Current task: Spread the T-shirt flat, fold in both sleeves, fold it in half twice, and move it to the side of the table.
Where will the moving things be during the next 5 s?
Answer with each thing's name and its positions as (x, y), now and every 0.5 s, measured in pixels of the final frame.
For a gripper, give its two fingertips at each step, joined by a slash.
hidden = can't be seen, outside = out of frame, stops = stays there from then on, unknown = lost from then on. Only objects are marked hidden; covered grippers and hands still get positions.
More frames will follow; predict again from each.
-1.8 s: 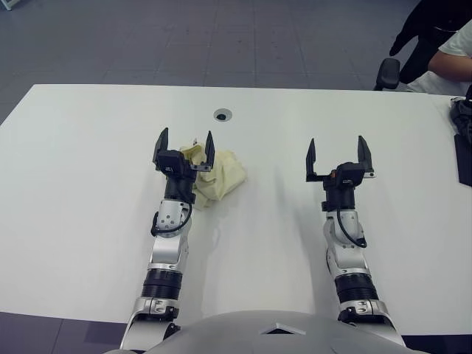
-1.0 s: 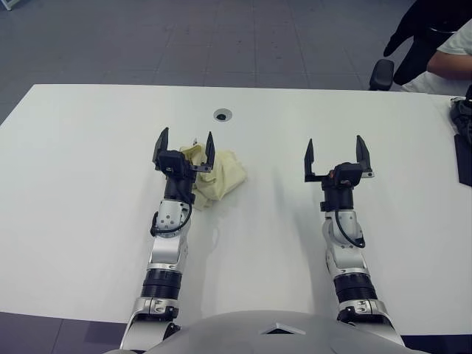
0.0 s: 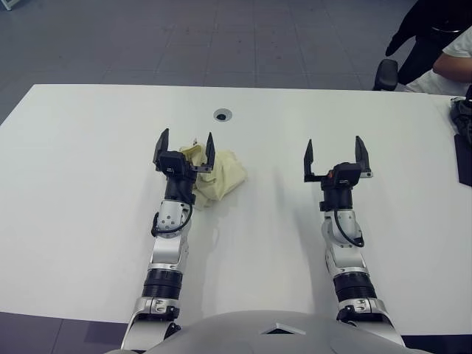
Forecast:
pale yellow T-shirt: (209, 175) (210, 175) (210, 176) (266, 215) (278, 223) (279, 222) (279, 221) (280, 218) (284, 209) (296, 182) (302, 160)
left gripper: (168, 128)/(210, 132) (162, 136)/(202, 150) (155, 145)/(193, 169) (214, 172)/(242, 207) (223, 171)/(251, 203) (218, 165)/(250, 196) (212, 160)/(247, 190) (204, 155)/(241, 183) (202, 145)/(240, 178) (243, 165)/(274, 206) (232, 159)/(271, 187)
right gripper: (310, 139)/(357, 136) (316, 133)/(363, 132) (322, 128)/(369, 128) (296, 157)/(340, 134) (260, 253)/(280, 205) (258, 255)/(268, 218) (264, 232)/(270, 212) (275, 216)/(275, 206) (302, 179)/(299, 168) (329, 126)/(326, 108) (344, 98)/(343, 79)

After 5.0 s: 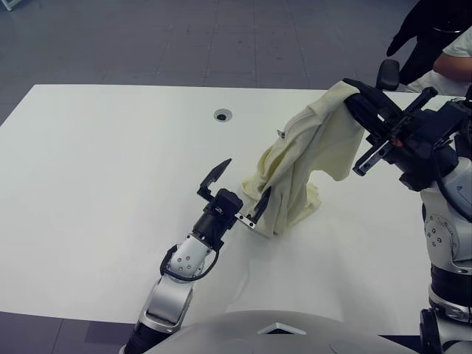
pale yellow T-shirt: (302, 160) (299, 167) (296, 169) (294, 170) (294, 170) (292, 168) (282, 157) (273, 147) (264, 146) (256, 184) (249, 215)
left gripper: (232, 159)/(271, 187) (226, 153)/(267, 176) (228, 153)/(270, 176) (234, 156)/(269, 175) (242, 163)/(262, 173) (247, 167)/(254, 170) (236, 156)/(242, 159) (225, 145)/(229, 148) (218, 149)/(219, 154) (224, 215)/(221, 228) (221, 250)/(214, 272)
right gripper: (344, 98)/(343, 79) (338, 112)/(336, 93) (330, 116)/(327, 97) (326, 118)/(322, 99) (325, 118)/(321, 99) (323, 119)/(320, 100) (322, 122)/(319, 107) (320, 126)/(317, 115) (318, 143)/(315, 131) (314, 210)/(310, 187) (312, 258)/(309, 223)

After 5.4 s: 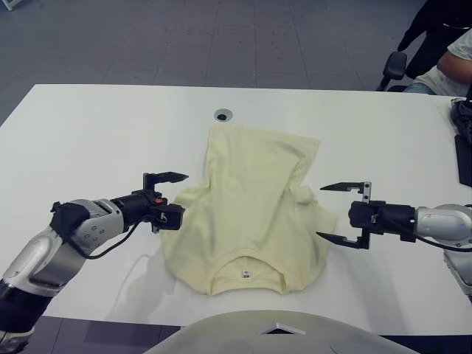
pale yellow T-shirt: (249, 215) (249, 215) (273, 221) (268, 221) (264, 220) (261, 217) (259, 215) (259, 215) (259, 215) (260, 215) (265, 215)
left gripper: (189, 176)/(184, 210) (193, 171)/(190, 204) (207, 190)/(207, 226) (199, 187)/(199, 222) (184, 187)/(191, 215) (158, 195)/(183, 206) (133, 202)/(175, 197) (149, 229)/(167, 218) (158, 225)/(161, 223) (160, 223)/(163, 222) (210, 219)/(214, 219)
right gripper: (316, 232)/(319, 189) (313, 209)/(322, 172) (352, 222)/(358, 184) (352, 217)/(359, 176) (353, 199)/(369, 156) (357, 159)/(392, 116) (361, 119)/(414, 77) (361, 117)/(417, 75) (362, 122)/(417, 80) (353, 125)/(406, 85) (343, 134)/(391, 96)

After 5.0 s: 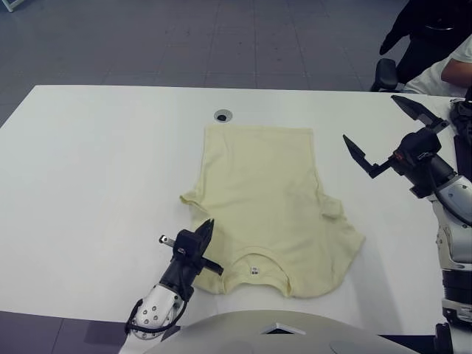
left gripper: (210, 219)/(214, 219) (227, 222)/(235, 228) (217, 206)/(235, 216) (123, 131)/(166, 136) (112, 131)/(164, 135) (115, 133)/(167, 138) (117, 135)/(168, 140) (119, 138)/(170, 142) (121, 138)/(173, 155) (151, 175)/(181, 207) (199, 238)/(195, 271)
right gripper: (343, 134)/(391, 96) (340, 146)/(384, 110) (339, 169)/(376, 137) (350, 227)/(366, 204) (354, 240)/(362, 226) (359, 241)/(363, 237) (333, 233)/(336, 229) (306, 227)/(309, 223) (307, 216)/(313, 205) (323, 226)/(328, 202) (327, 261)/(323, 231)

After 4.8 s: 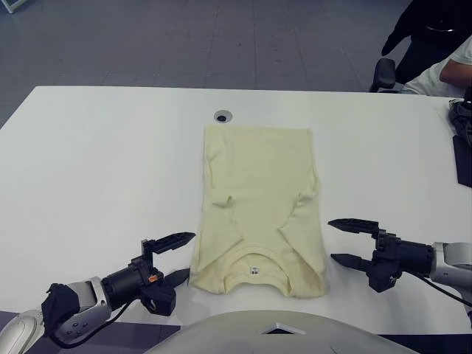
pale yellow T-shirt: (260, 212) (260, 212) (261, 216) (261, 219) (265, 243) (261, 227) (257, 208) (258, 197) (261, 194) (299, 200) (279, 203)
left gripper: (195, 235)/(192, 271) (205, 243)/(200, 271) (203, 259)/(200, 276) (200, 274)/(199, 281) (186, 306)/(186, 313) (187, 235)/(187, 241) (200, 176)/(200, 181) (183, 136)/(192, 140) (166, 111)/(192, 123) (157, 100)/(199, 124) (160, 101)/(204, 131)
right gripper: (330, 255)/(327, 223) (322, 269)/(316, 243) (322, 271)/(317, 253) (322, 273)/(318, 263) (350, 276)/(346, 264) (338, 219)/(336, 206) (314, 176)/(315, 167) (318, 136)/(328, 129) (296, 160)/(307, 137) (338, 195)/(336, 159) (308, 199)/(312, 158)

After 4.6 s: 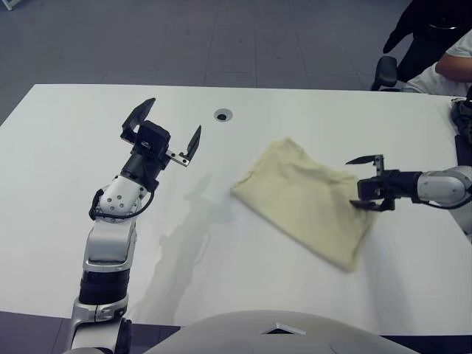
pale yellow T-shirt: (308, 202) (272, 203) (243, 204) (243, 204) (243, 204) (241, 203) (239, 202) (238, 202) (238, 202) (238, 202) (239, 209)
left gripper: (156, 98)/(201, 125) (161, 101)/(205, 132) (170, 122)/(206, 157) (192, 211)/(198, 251) (210, 240)/(209, 263) (207, 252)/(206, 258) (203, 247)/(203, 257) (196, 236)/(196, 259) (196, 238)/(196, 254) (196, 240)/(195, 249) (194, 244)/(193, 249)
right gripper: (350, 201)/(345, 164) (298, 199)/(303, 157) (262, 206)/(274, 161) (295, 249)/(293, 208) (296, 256)/(289, 229) (288, 257)/(284, 248) (284, 257)/(281, 253) (283, 257)/(280, 252) (283, 257)/(280, 252) (282, 256)/(279, 252) (288, 254)/(285, 249)

